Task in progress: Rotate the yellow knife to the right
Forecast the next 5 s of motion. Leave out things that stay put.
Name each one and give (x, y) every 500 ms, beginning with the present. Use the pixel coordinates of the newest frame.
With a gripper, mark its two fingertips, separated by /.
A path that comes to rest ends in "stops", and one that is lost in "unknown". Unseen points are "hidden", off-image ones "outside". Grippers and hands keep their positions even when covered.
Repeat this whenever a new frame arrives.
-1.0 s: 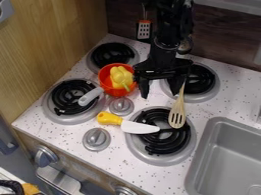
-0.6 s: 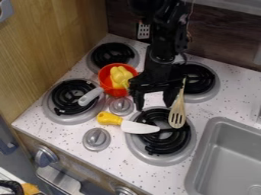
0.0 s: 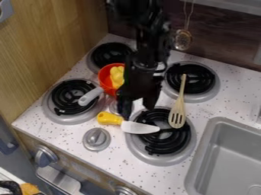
toy knife with yellow handle: (128, 124) (128, 124) (128, 124) (128, 124) (127, 125) (127, 127) (133, 125) (154, 110) (160, 100) (155, 96) (153, 101)
black robot gripper: (126, 119)/(150, 109) (119, 124)/(139, 110) (112, 126)/(130, 111) (107, 129)/(124, 113) (108, 133)/(121, 119) (113, 131)/(120, 122) (119, 129)/(125, 119) (141, 112)/(150, 105) (151, 100)/(164, 99) (150, 98)/(164, 98) (146, 100)/(167, 101)

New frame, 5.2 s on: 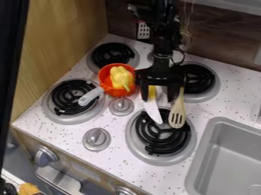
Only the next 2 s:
black robot gripper: (145, 101)/(170, 102) (147, 93)/(174, 94) (153, 88)/(181, 87) (153, 92)/(182, 91) (136, 97)/(166, 96)

